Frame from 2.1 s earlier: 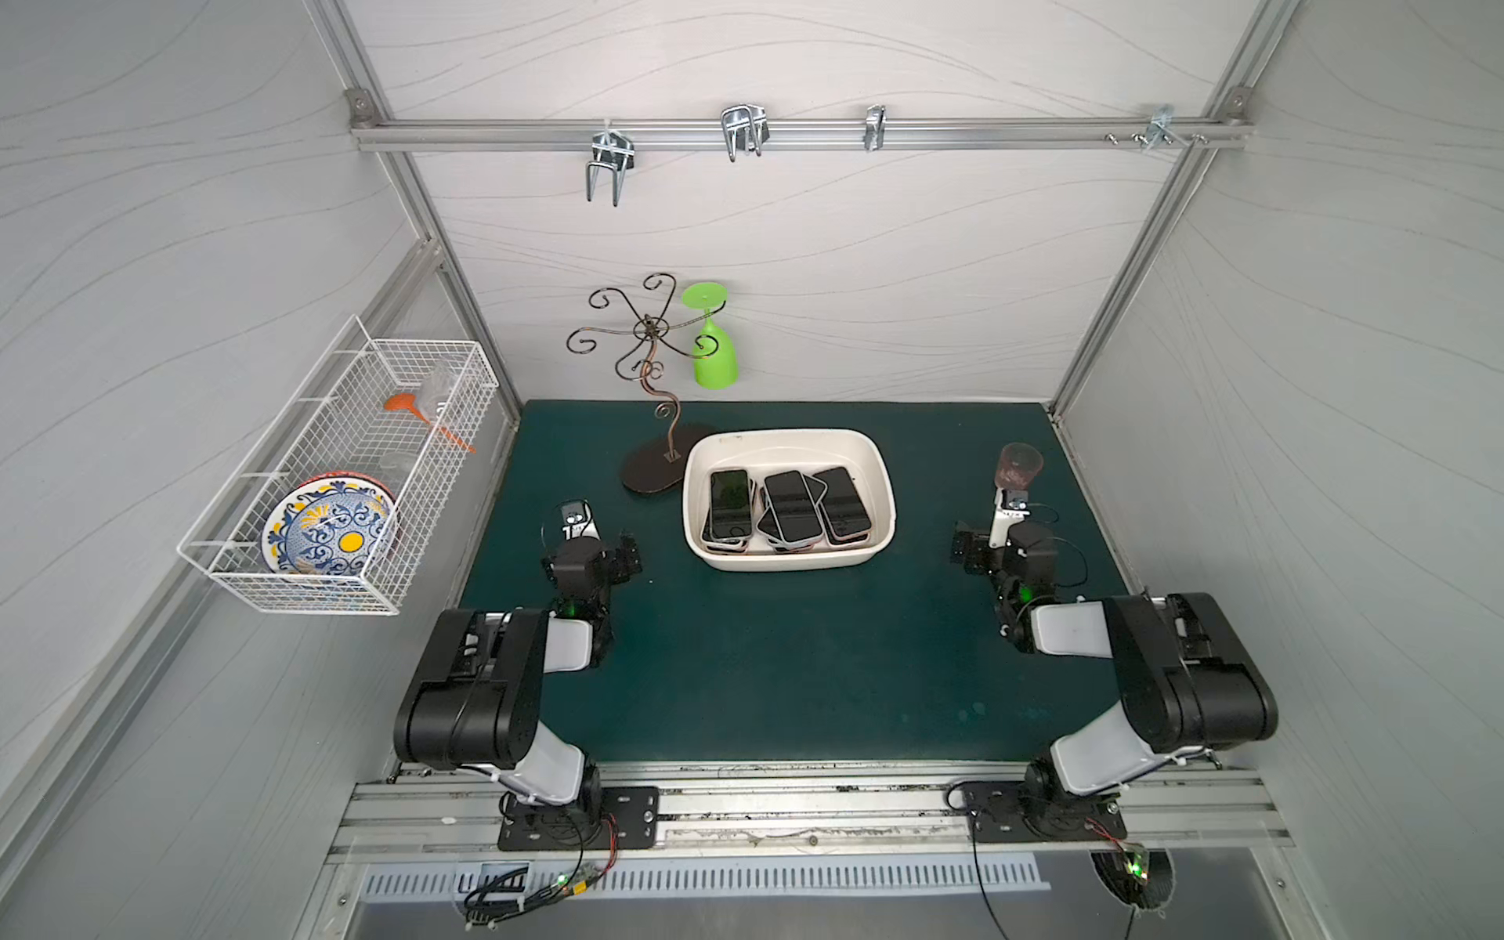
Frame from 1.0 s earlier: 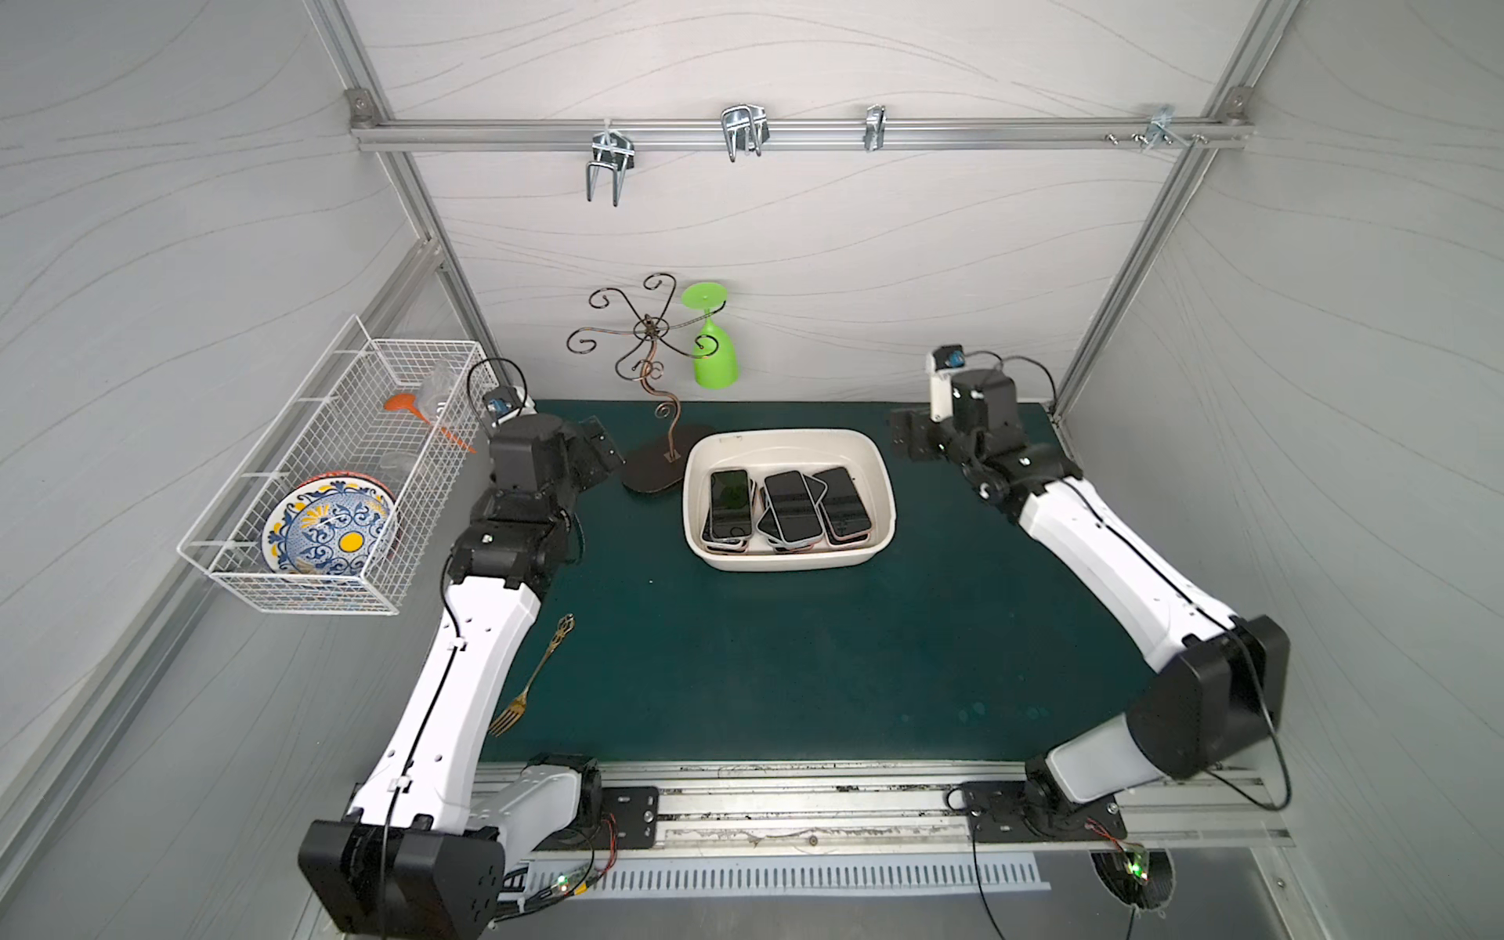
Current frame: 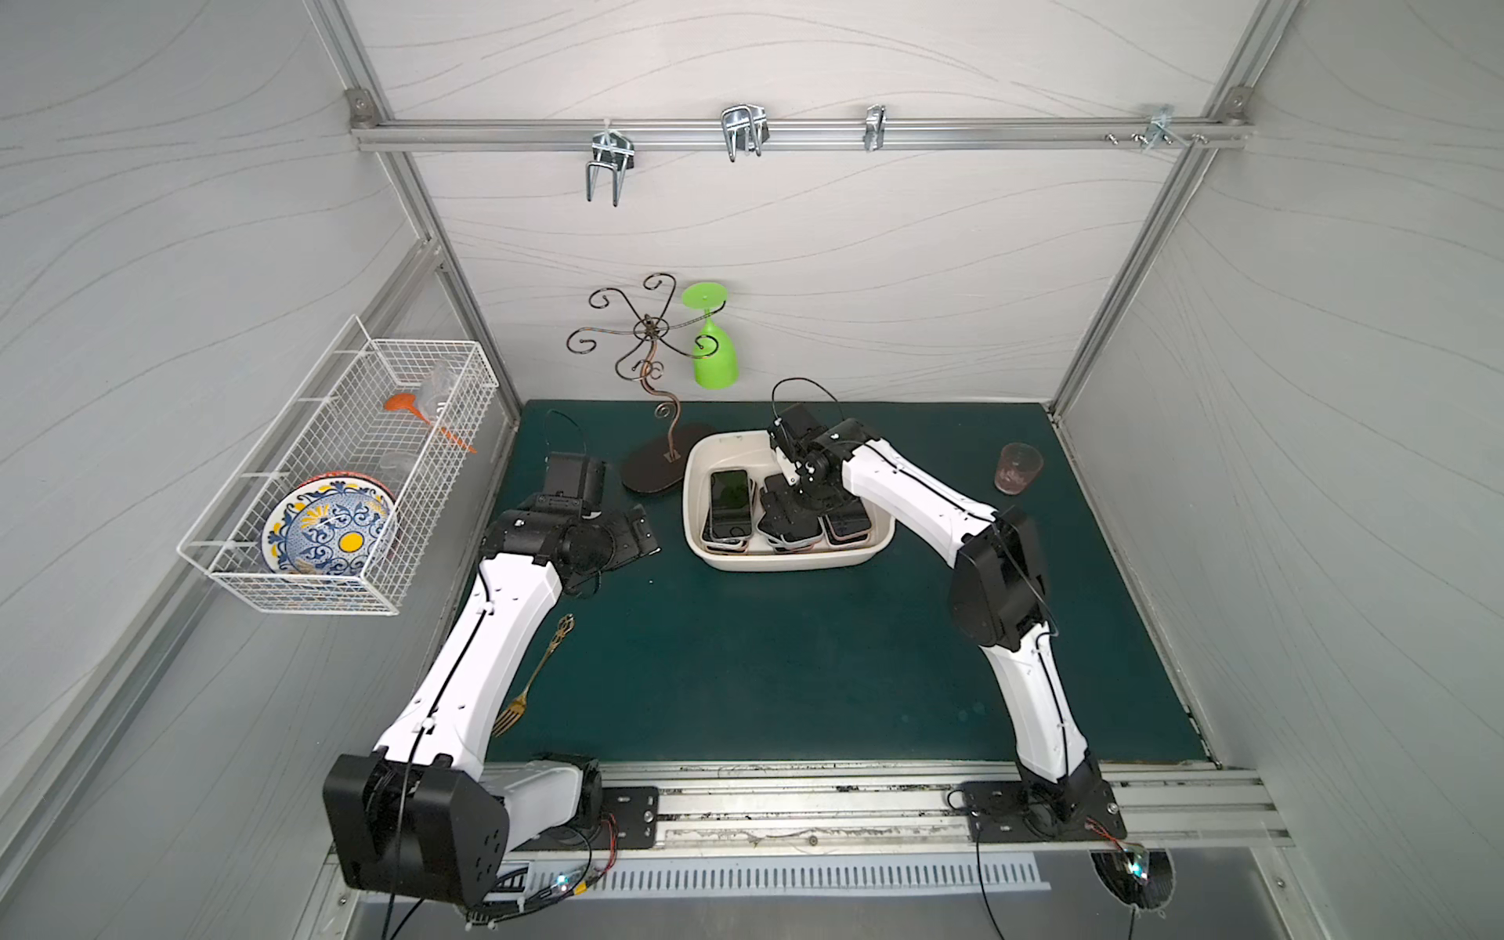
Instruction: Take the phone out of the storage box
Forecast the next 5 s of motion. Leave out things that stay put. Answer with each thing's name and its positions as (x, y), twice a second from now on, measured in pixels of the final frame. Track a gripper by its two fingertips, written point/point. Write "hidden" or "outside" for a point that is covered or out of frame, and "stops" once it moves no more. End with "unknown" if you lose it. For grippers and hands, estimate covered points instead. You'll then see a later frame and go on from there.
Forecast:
left gripper: (642, 508)/(658, 550) (642, 512)/(658, 552) (644, 515)/(660, 555) (666, 494)/(687, 529) (687, 473)/(713, 504) (700, 463)/(728, 491) (698, 475)/(726, 501) (698, 477)/(726, 501) (698, 477)/(726, 501) (697, 478)/(723, 502) (715, 458)/(743, 480)

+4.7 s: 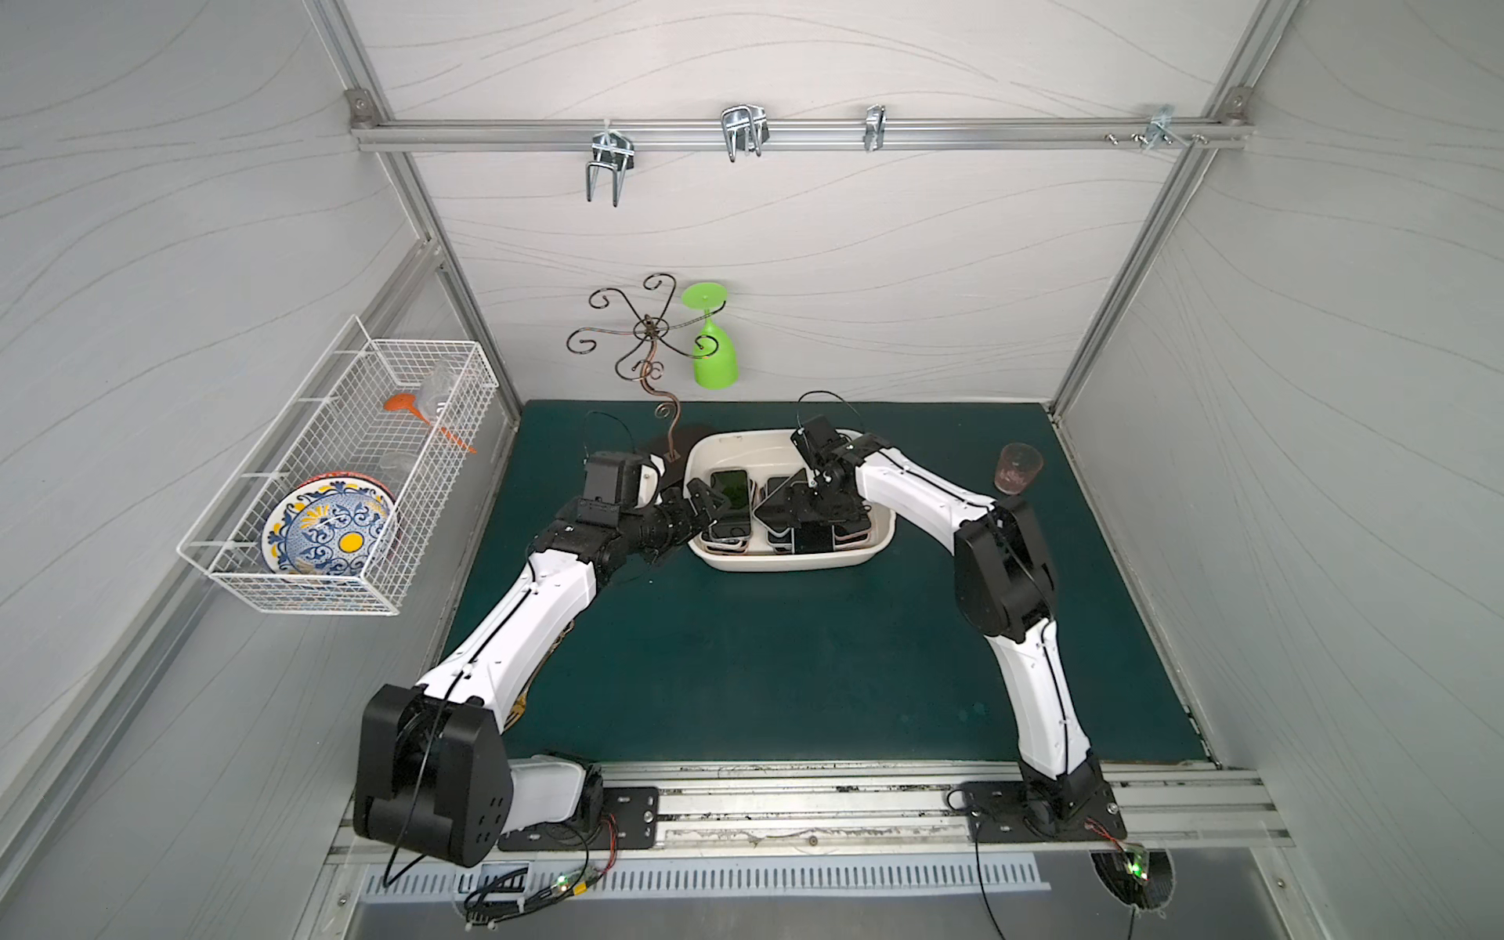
black phone with white edge: (813, 519) (818, 511) (816, 520) (813, 530) (807, 535) (796, 542) (693, 526) (660, 552) stops
left gripper: (696, 479)/(721, 503) (727, 444)/(757, 464) (754, 440)/(781, 463) (762, 449)/(787, 477) (761, 463)/(783, 489) (761, 483)/(777, 504) (669, 479)/(676, 496) (648, 503)/(651, 518) (650, 508)/(653, 522) (655, 498)/(651, 520) (639, 443)/(642, 470)
right gripper: (764, 505)/(780, 526) (791, 483)/(800, 510) (797, 486)/(806, 514) (793, 495)/(802, 523) (790, 493)/(800, 519) (788, 487)/(797, 509) (821, 483)/(827, 509) (848, 484)/(855, 514) (838, 501)/(847, 530) (832, 513)/(844, 541) (832, 515)/(844, 543)

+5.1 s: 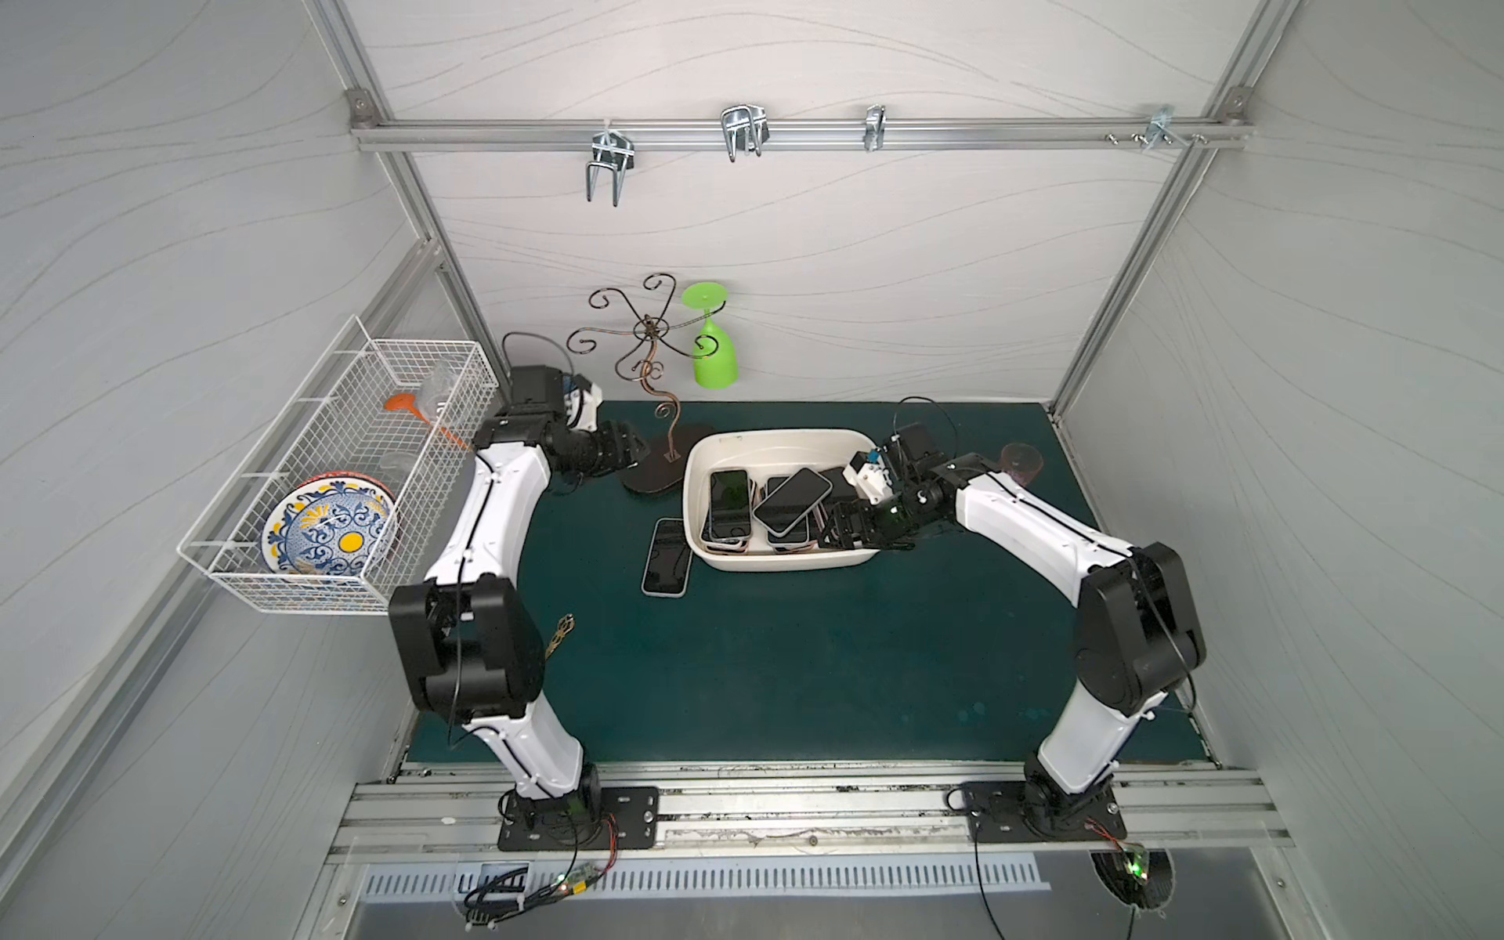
black phone: (729, 501) (729, 501) (729, 501) (729, 501) (729, 496) (729, 491) (729, 483) (730, 484) (732, 488) (746, 493) (768, 500)
left gripper: (635, 430)/(639, 458) (750, 470)/(733, 493) (757, 477)/(731, 491) (757, 493)/(726, 501) (756, 487)/(722, 494) (755, 480)/(718, 487) (754, 469)/(714, 478) (752, 464)/(713, 480) (750, 464)/(714, 484) (736, 442)/(716, 467) (713, 408)/(718, 439)
right gripper: (832, 515)/(844, 543) (862, 498)/(867, 531) (860, 512)/(865, 545) (853, 515)/(858, 548) (849, 513)/(854, 545) (845, 511)/(850, 542) (798, 497)/(799, 526) (756, 489)/(760, 514) (743, 492)/(754, 512) (755, 500)/(765, 519) (778, 510)/(787, 529)

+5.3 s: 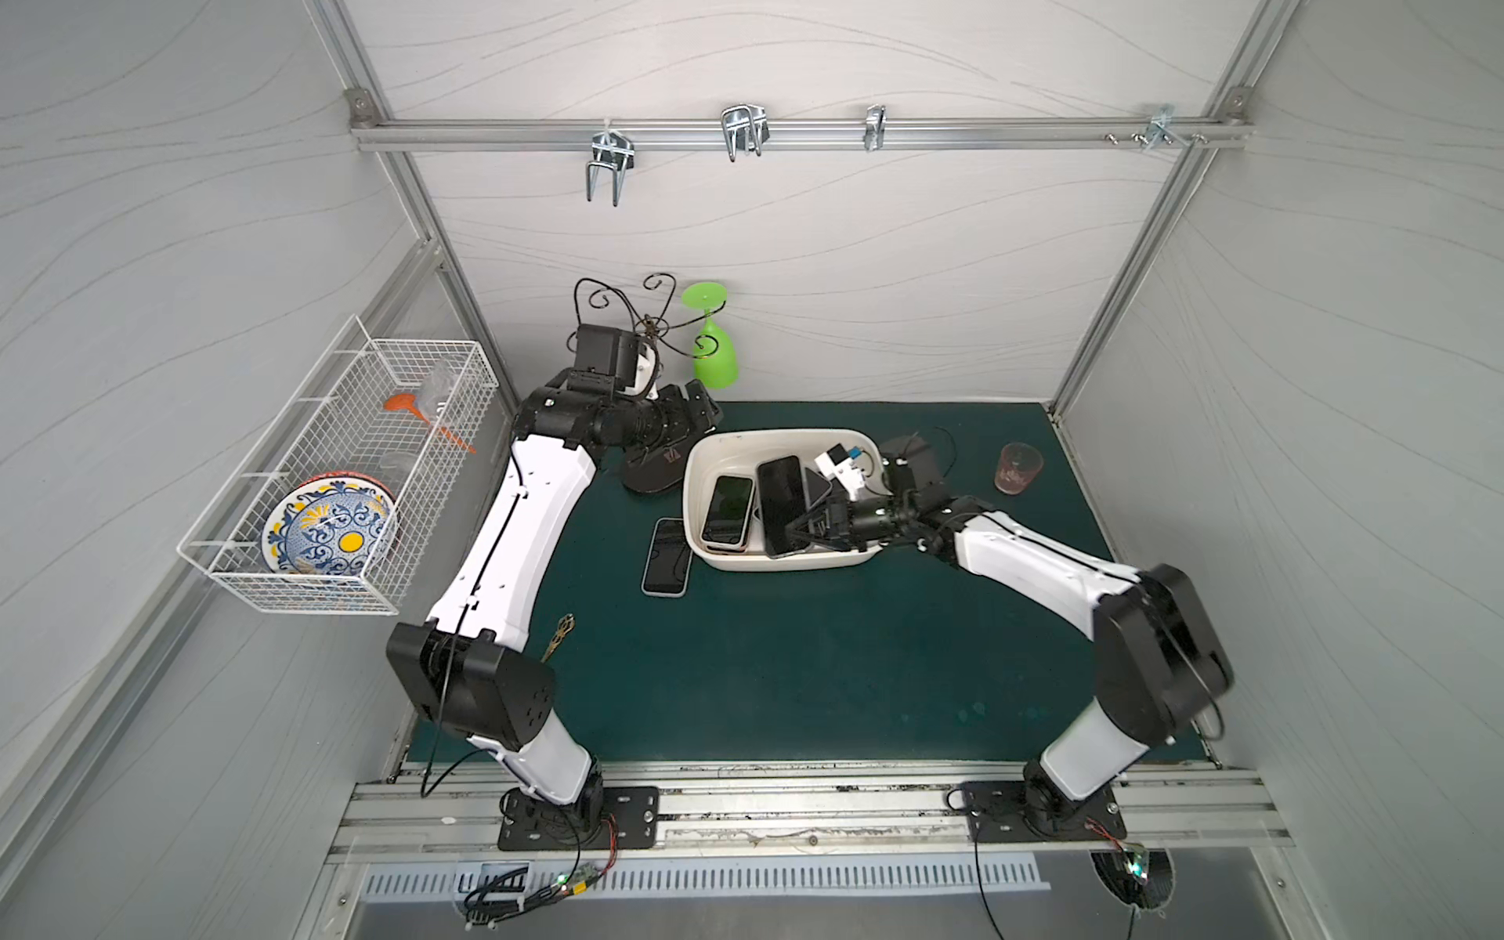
black phone: (783, 505) (885, 526) (919, 540) (909, 526) stops
left gripper: (698, 385)/(719, 421) (699, 419)/(718, 450) (696, 441)/(712, 471) (693, 449)/(710, 478) (692, 454)/(710, 484) (711, 457)/(723, 491) (751, 462)/(750, 497) (804, 479)/(783, 504) (813, 493)/(785, 517) stops
right gripper: (794, 517)/(801, 536) (897, 533)/(903, 552) (933, 541)/(937, 558) (924, 527)/(928, 544) (920, 519)/(926, 541) (938, 502)/(937, 527) (944, 486)/(936, 511) (907, 486)/(902, 513) stops

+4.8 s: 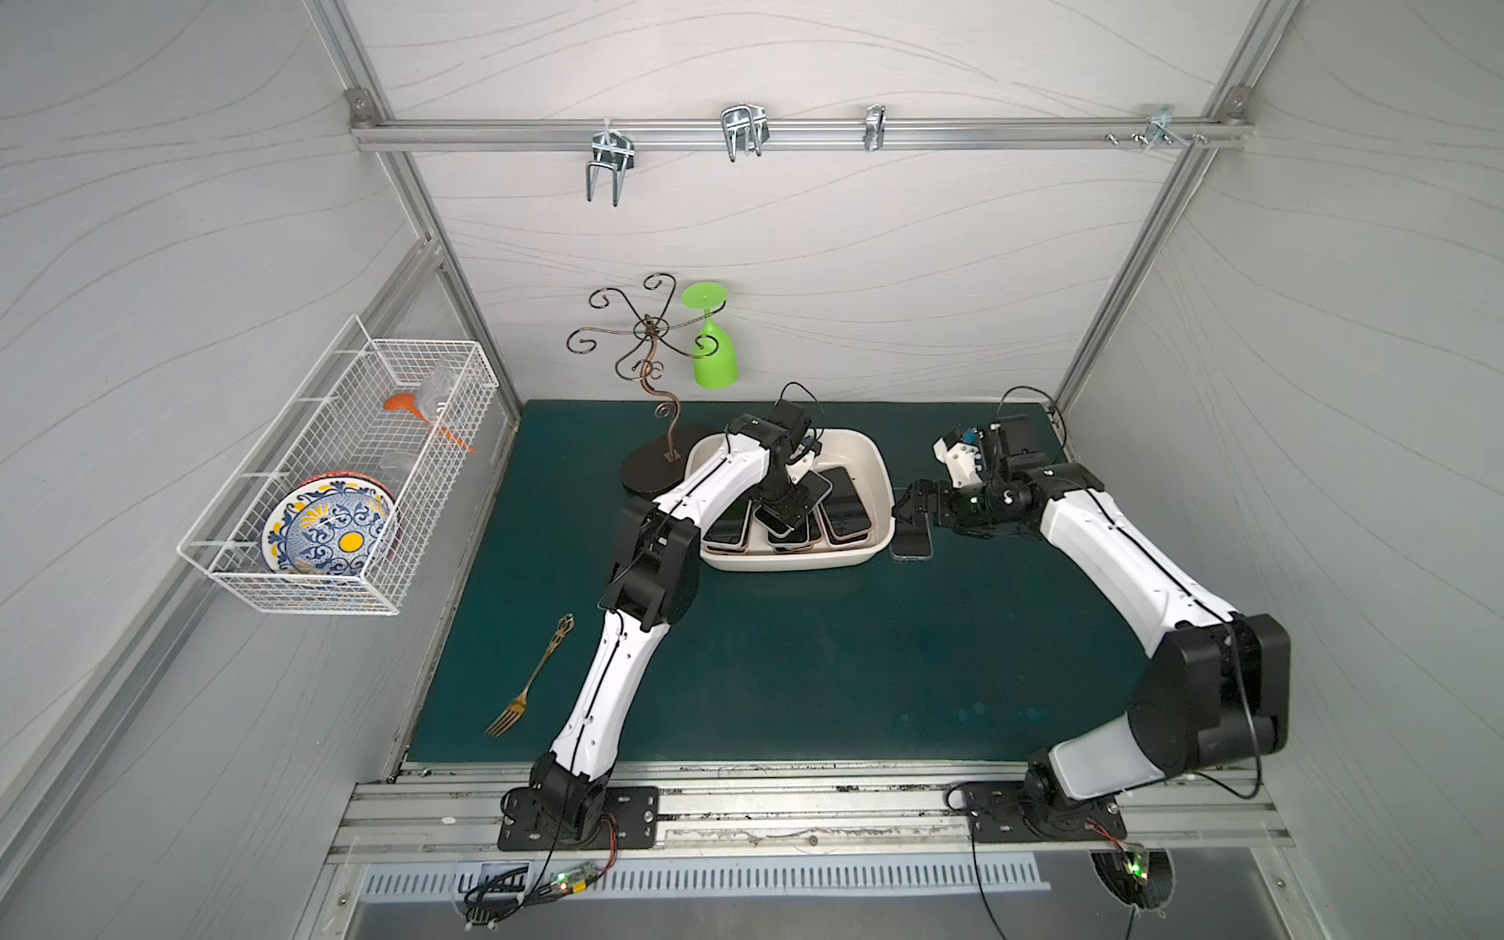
black phone with silver edge: (794, 498) (789, 499) (787, 482) (785, 485) (783, 488) (807, 494) (933, 490) (958, 517) stops
left gripper: (808, 501)/(783, 522) (802, 497)/(776, 517) (796, 482)/(770, 500) (792, 482)/(766, 498) (788, 482)/(762, 496) (797, 457)/(788, 488) (778, 436)/(772, 464) (766, 438)/(766, 470) (761, 445)/(763, 478) stops
right gripper: (905, 489)/(898, 515) (891, 491)/(885, 516) (867, 480)/(865, 510) (842, 472)/(842, 499) (818, 465)/(820, 489) (830, 469)/(836, 490) (953, 466)/(956, 486) (963, 480)/(972, 499) stops

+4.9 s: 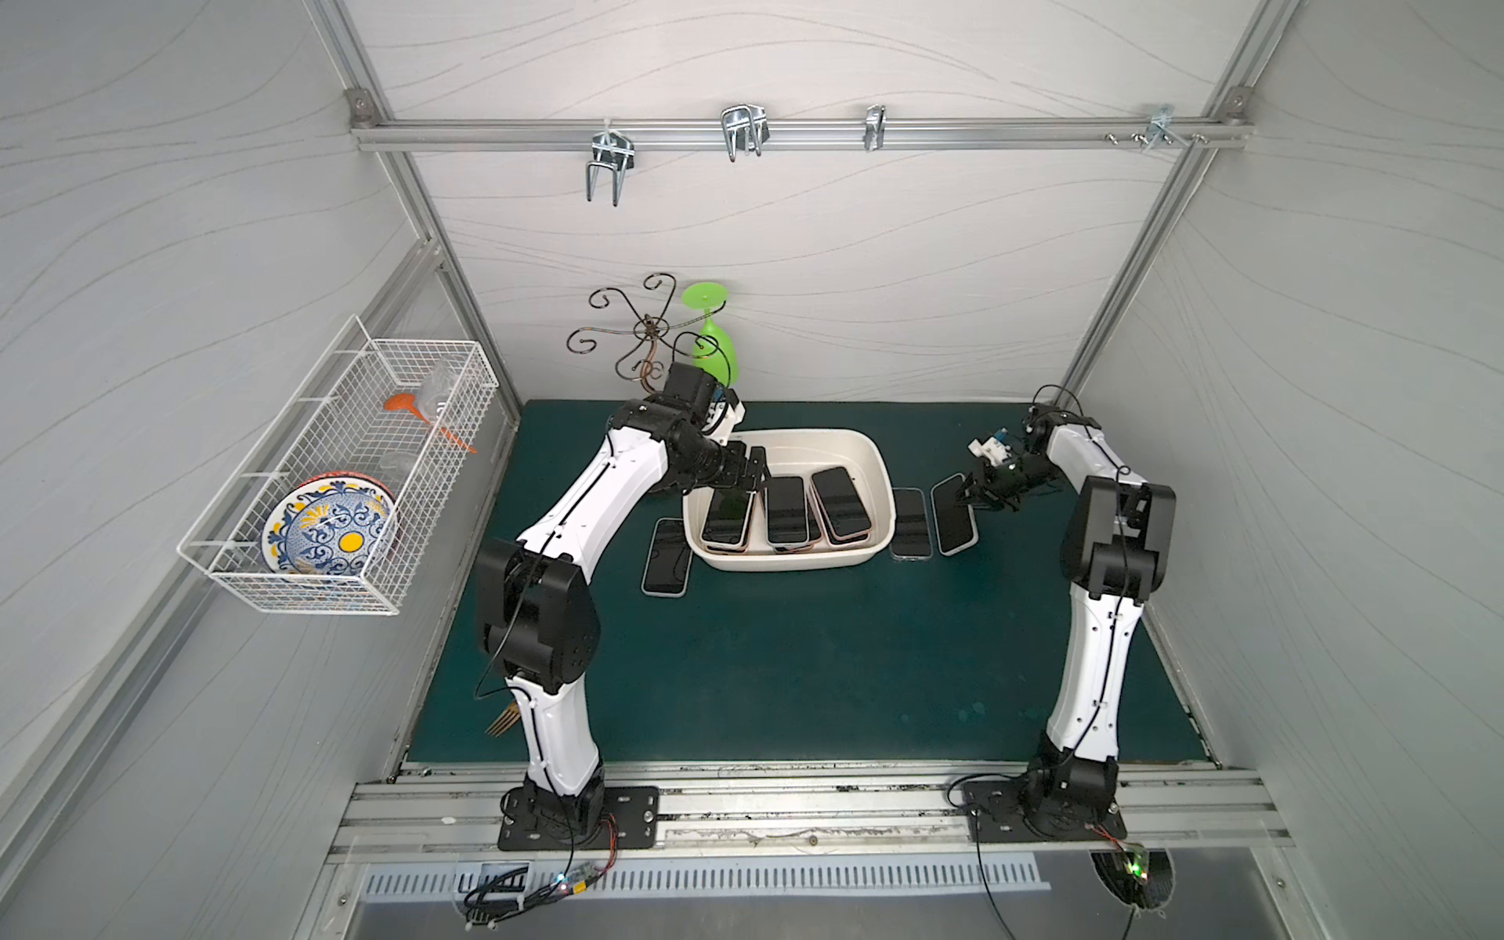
left gripper: (759, 451)/(759, 486) (759, 456)/(757, 491) (760, 458)/(758, 495) (761, 461)/(757, 498) (733, 466)/(728, 505) (719, 469)/(717, 510) (717, 470)/(717, 512) (717, 470)/(717, 512) (717, 472)/(717, 512) (718, 470)/(718, 511) (730, 467)/(740, 503)
right gripper: (966, 482)/(971, 501) (956, 480)/(965, 507) (960, 468)/(961, 497) (895, 439)/(891, 468) (833, 463)/(850, 491) (808, 478)/(834, 505) (809, 484)/(837, 508) (811, 486)/(841, 510) (812, 486)/(843, 510) (817, 482)/(847, 504) (818, 464)/(847, 484)

